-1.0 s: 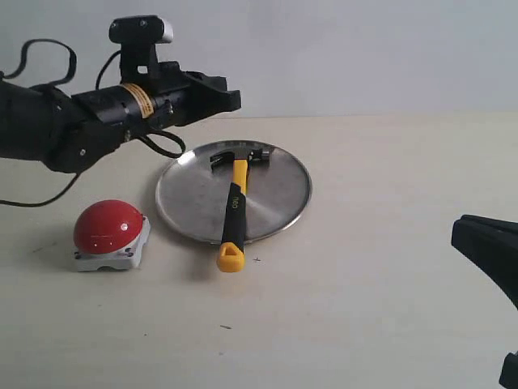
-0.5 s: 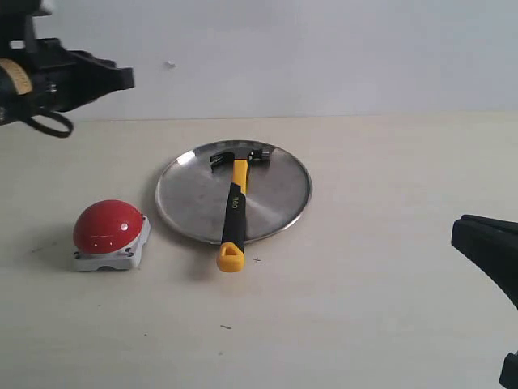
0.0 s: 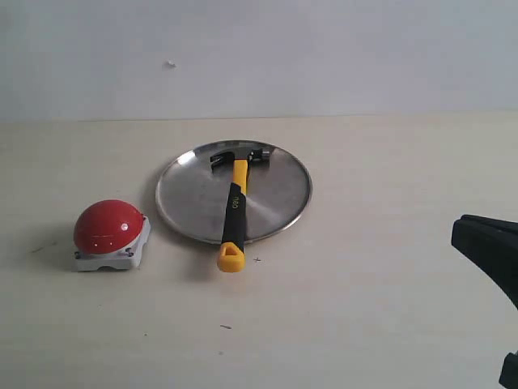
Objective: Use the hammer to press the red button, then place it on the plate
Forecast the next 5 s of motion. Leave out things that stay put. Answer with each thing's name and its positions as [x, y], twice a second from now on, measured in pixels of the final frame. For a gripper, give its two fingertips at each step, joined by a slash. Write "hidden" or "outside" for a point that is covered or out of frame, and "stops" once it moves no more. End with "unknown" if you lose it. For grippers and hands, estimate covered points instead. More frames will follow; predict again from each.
robot's right gripper: [457, 230]/[457, 230] [457, 230]/[457, 230] [457, 230]/[457, 230] [457, 230]/[457, 230] [457, 230]/[457, 230] [457, 230]/[457, 230] [452, 234]/[453, 234] [456, 233]/[456, 232] outside outside outside

